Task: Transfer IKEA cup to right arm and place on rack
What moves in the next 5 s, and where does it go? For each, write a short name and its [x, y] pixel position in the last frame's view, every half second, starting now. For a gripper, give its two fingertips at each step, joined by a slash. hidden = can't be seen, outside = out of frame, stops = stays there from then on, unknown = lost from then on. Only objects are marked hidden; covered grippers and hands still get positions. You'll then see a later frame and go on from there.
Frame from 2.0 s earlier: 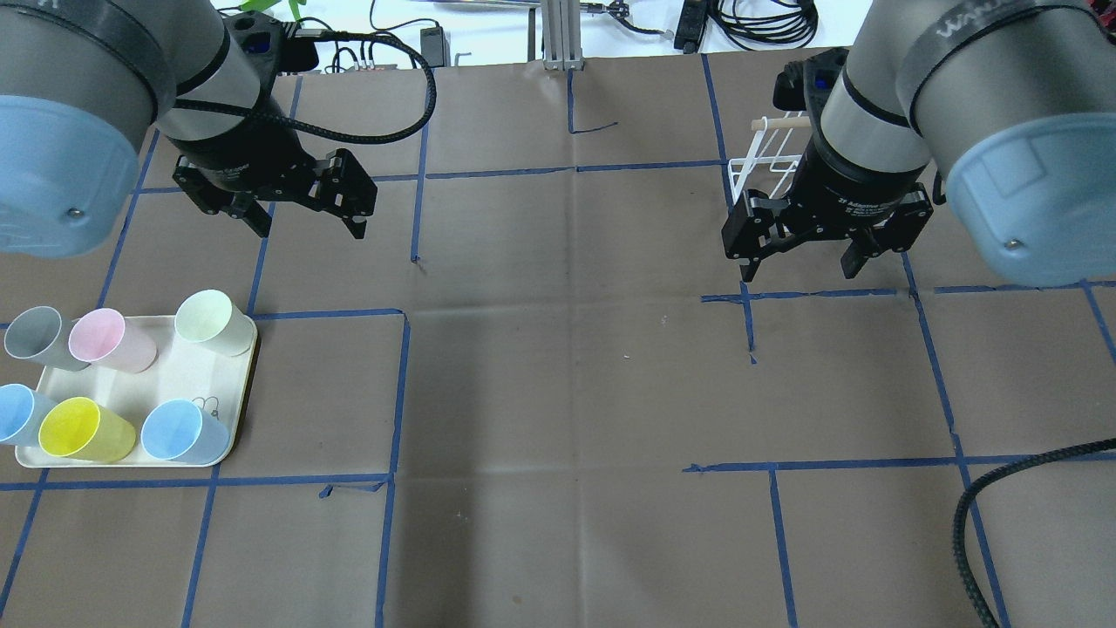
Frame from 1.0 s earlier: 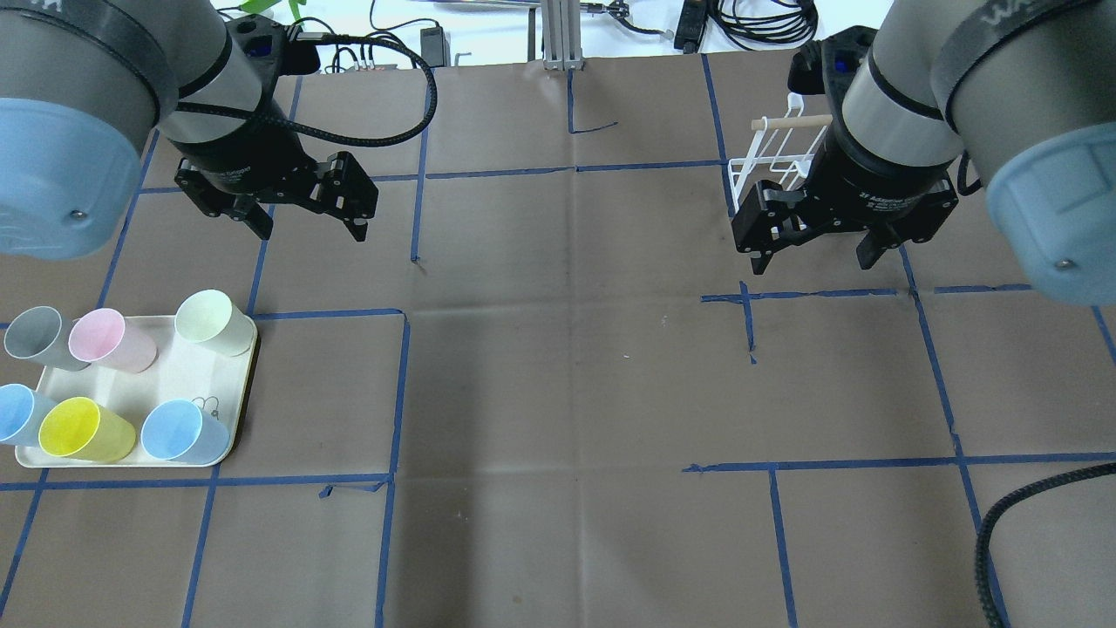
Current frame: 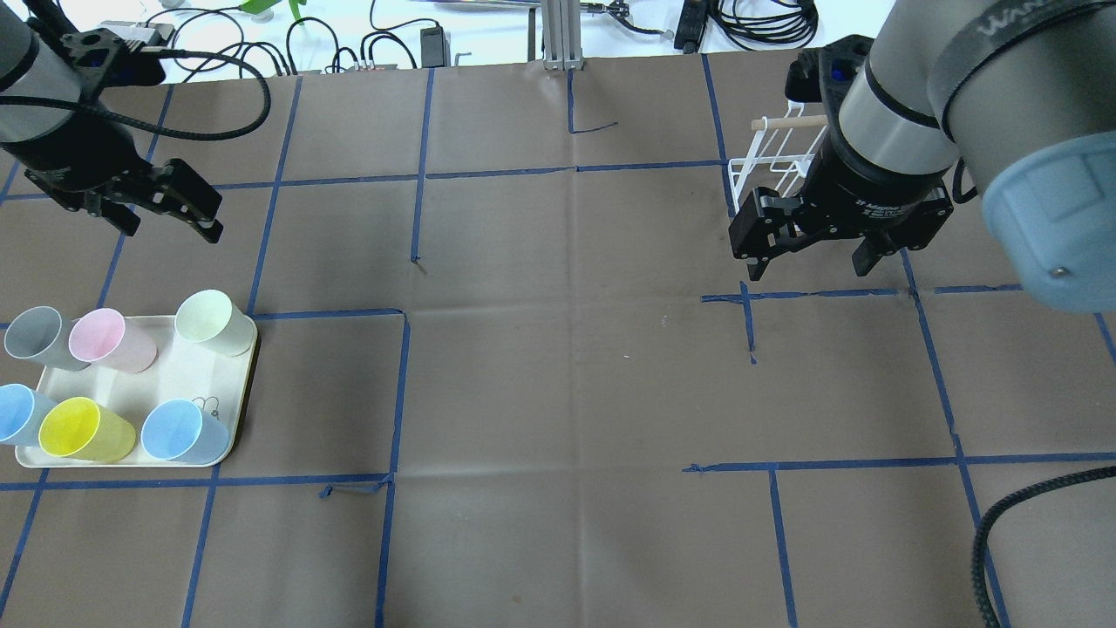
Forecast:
white plastic cup: [216, 324] [216, 324] [216, 324] [216, 324] [216, 324] [215, 327] [201, 325] [160, 303] [146, 245] [198, 166] [301, 112]
robot's left gripper: [139, 231]/[216, 237] [121, 260]/[193, 262] [172, 297]/[238, 297] [200, 315]/[261, 314] [205, 321]/[265, 320] [214, 326]/[259, 324] [229, 331]/[232, 331] [189, 314]/[191, 314] [152, 230]/[154, 230] [211, 155]/[214, 155] [321, 103]/[323, 104]
robot's right gripper: [755, 272]/[851, 269] [753, 271]/[848, 268] [751, 270]/[846, 267] [751, 269]/[846, 267] [730, 253]/[821, 255] [668, 217]/[747, 241] [636, 185]/[689, 245] [616, 151]/[643, 224] [589, 138]/[609, 211] [568, 146]/[584, 219] [568, 135]/[584, 209]

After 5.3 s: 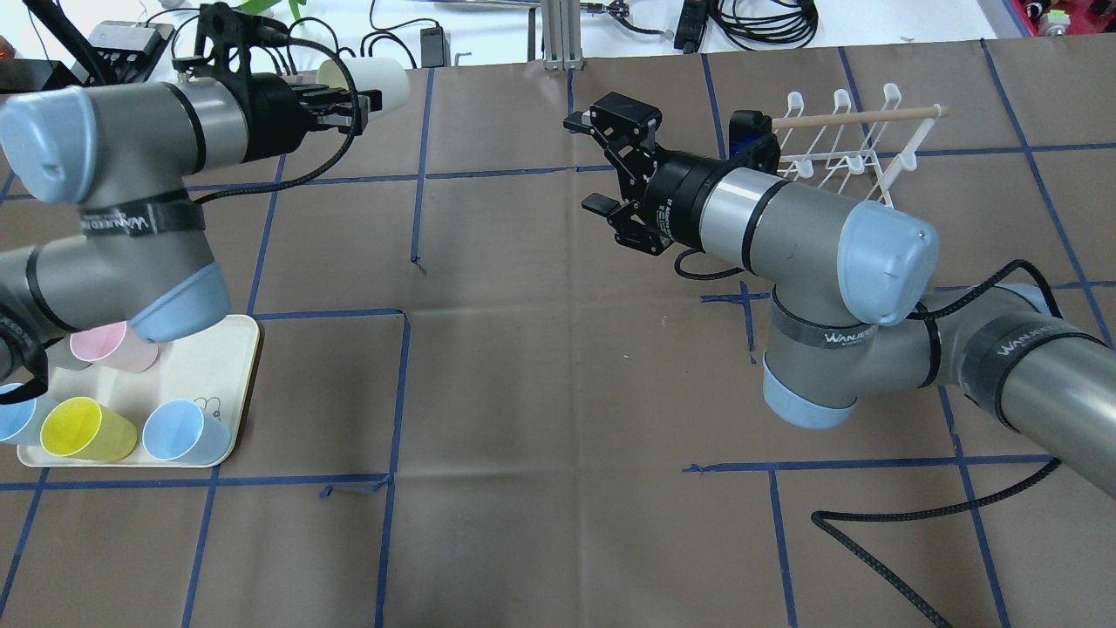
white plastic cup: [364, 84] [449, 106] [481, 133] [508, 150] [520, 156] stops
robot's left gripper: [380, 99]/[382, 99] [469, 130]/[471, 131] [491, 159]/[493, 160] [527, 177]/[529, 179] stops
robot's right gripper: [572, 122]/[587, 197] [571, 125]/[586, 199] [572, 131]/[586, 205] [573, 132]/[586, 204] [573, 121]/[585, 192] [565, 121]/[577, 191] [546, 119]/[560, 189] [532, 127]/[547, 196] [527, 130]/[543, 198] stops

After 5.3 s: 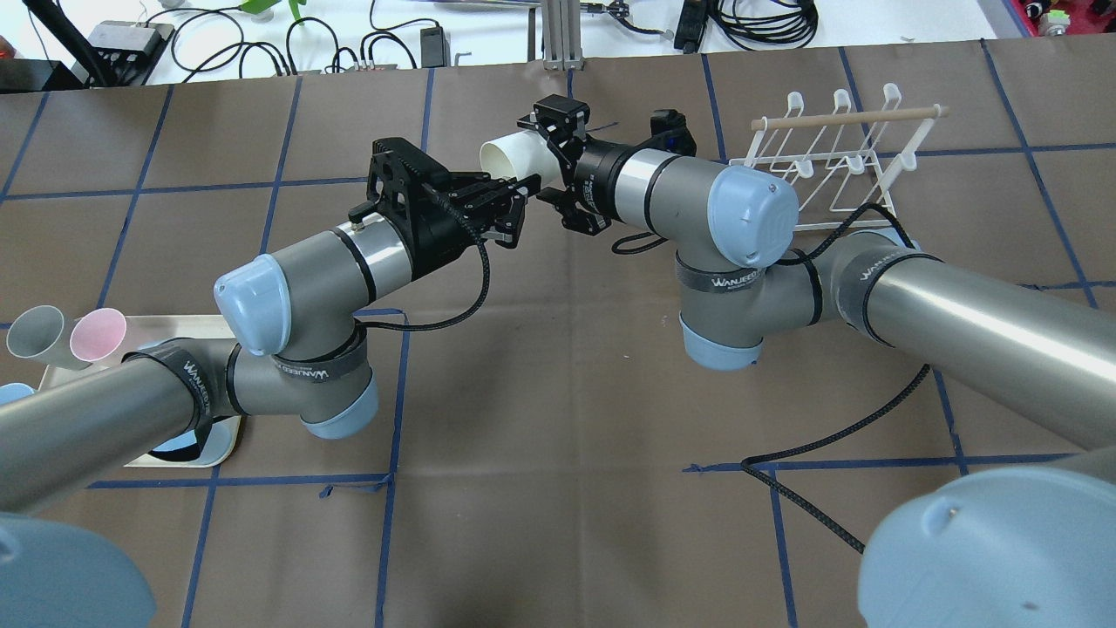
white plastic cup: [525, 157] [527, 159] [528, 161] [556, 148] [584, 136] [619, 120] [694, 85] [769, 52] [810, 33] [827, 30] [816, 45]
robot's left gripper: [537, 179]/[539, 180] [545, 181]/[547, 183] [541, 174]/[545, 177] [504, 158]/[545, 180] [442, 145]/[498, 169] [375, 134]/[434, 147] [320, 119]/[385, 114] [299, 172]/[376, 166] [250, 218]/[339, 216] [248, 227]/[339, 225] [221, 253]/[308, 255]
robot's right gripper: [526, 123]/[542, 191] [527, 130]/[539, 179] [526, 130]/[537, 178] [526, 129]/[538, 178] [540, 114]/[554, 161] [612, 80]/[636, 117] [668, 53]/[704, 75] [747, 31]/[795, 34] outside outside [796, 24]/[844, 24]

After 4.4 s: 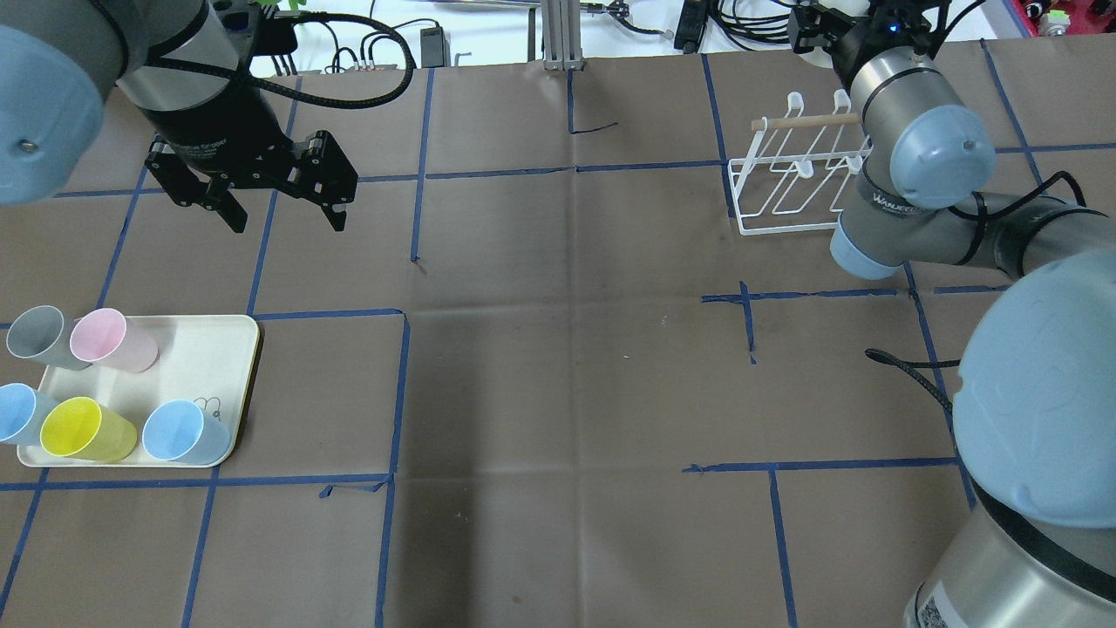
white plastic cup: [828, 28] [818, 43] [807, 60] [799, 77] [792, 105] [786, 127] [786, 127] [786, 127] [786, 127] hidden hidden
light blue plastic cup: [185, 433] [185, 433] [185, 433] [185, 433] [185, 433] [185, 433] [185, 433] [185, 433] [185, 434] [159, 428] [122, 342]
robot's left gripper: [248, 226]/[339, 224] [232, 247]/[320, 249] [146, 308]/[227, 311] [105, 361]/[183, 362] [121, 387]/[195, 387] [151, 408]/[220, 407] [178, 435]/[244, 432] [179, 443]/[245, 440] [172, 443]/[232, 442] [187, 434]/[194, 433] [137, 370]/[139, 370]
robot's right gripper: outside [798, 21]/[846, 20] [788, 39]/[835, 39] [780, 58]/[826, 58] [773, 61]/[836, 60] [775, 46]/[840, 45] outside outside outside/[761, 4] outside/[678, 50] outside/[634, 77]

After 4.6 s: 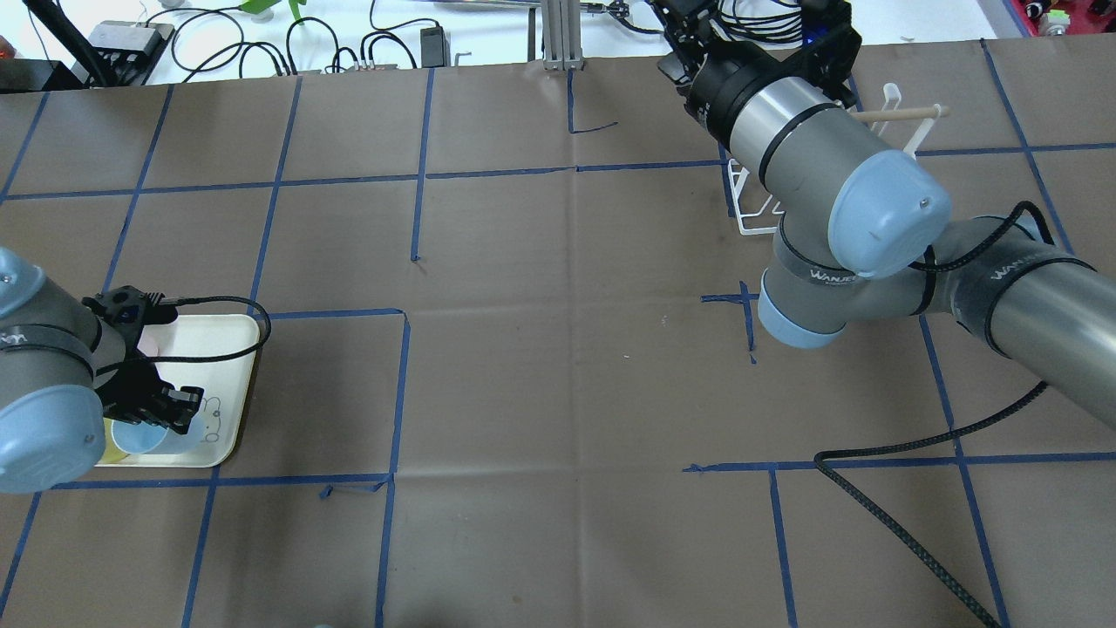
light blue plastic cup: [155, 427] [116, 328] [77, 229] [160, 122] [275, 66] [367, 71] [444, 103] [486, 115] [514, 120] stops
robot's left gripper: [183, 428]/[187, 428] [126, 355]/[128, 355] [72, 232]/[74, 232] [177, 109]/[179, 109] [294, 57]/[296, 58] [388, 88]/[389, 89] [464, 131]/[466, 132] [501, 141]/[502, 142] [525, 147]/[526, 148] stops
robot's right gripper: outside/[667, 55] outside/[630, 82] [628, 8]/[626, 92] [625, 29]/[625, 111] [623, 58]/[630, 140] [621, 73]/[632, 152] [621, 76]/[636, 153] [621, 78]/[637, 154] [618, 86]/[634, 161] [608, 99]/[625, 171] [560, 102]/[581, 172]

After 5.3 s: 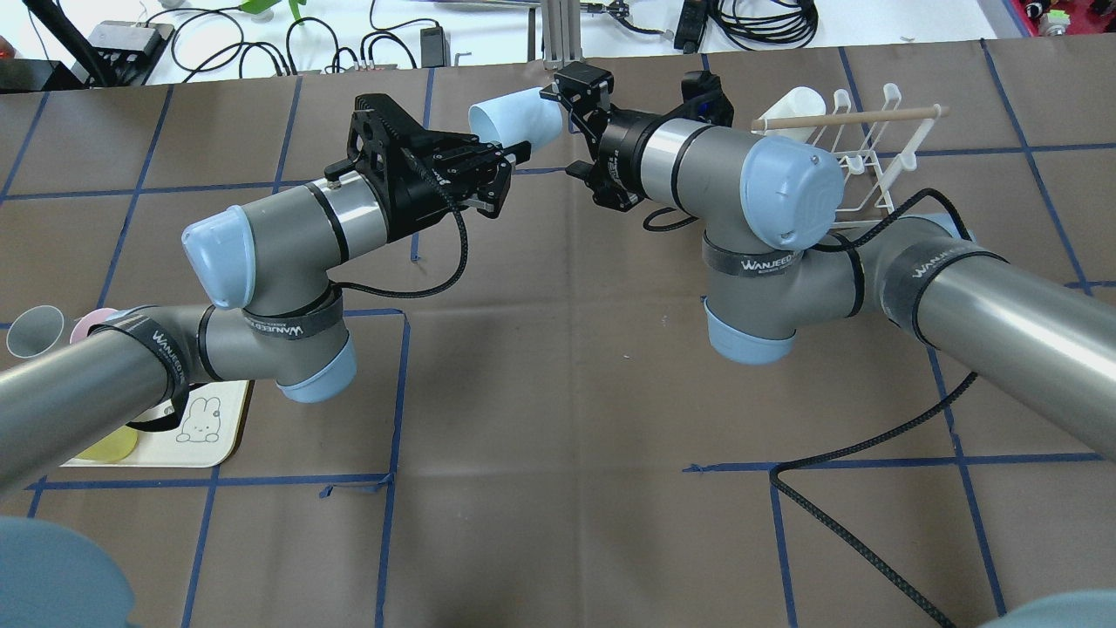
robot's left gripper: [527, 146]/[529, 147] [527, 145]/[528, 146] [527, 145]/[528, 146] [527, 145]/[528, 146] [527, 145]/[528, 146] [527, 144]/[528, 145] [527, 144]/[528, 145] [527, 143]/[528, 145] [526, 143]/[528, 144] [523, 139]/[532, 147] [499, 125]/[540, 158]
robot's right gripper: [549, 94]/[571, 165] [536, 91]/[557, 162] [524, 94]/[545, 165] [510, 96]/[532, 167] [510, 96]/[531, 164] [508, 89]/[529, 158] [508, 81]/[529, 150] [507, 79]/[528, 148] [504, 88]/[521, 142] stops

